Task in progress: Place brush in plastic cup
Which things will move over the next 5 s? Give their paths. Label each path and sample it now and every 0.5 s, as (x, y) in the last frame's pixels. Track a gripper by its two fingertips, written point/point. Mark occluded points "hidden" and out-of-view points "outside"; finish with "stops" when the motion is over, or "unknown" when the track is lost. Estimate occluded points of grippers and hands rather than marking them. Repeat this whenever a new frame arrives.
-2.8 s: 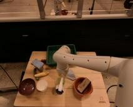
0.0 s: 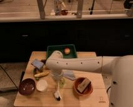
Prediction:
white dish brush: (58, 92) (59, 95) (61, 98) hidden hidden hidden hidden hidden hidden hidden hidden
green plastic cup: (61, 82) (61, 85) (60, 87) (60, 92) (60, 96) stops
robot's right gripper: (61, 85)/(56, 85) (67, 82)/(52, 83) (68, 79)/(52, 80) (67, 77)/(52, 79) stops

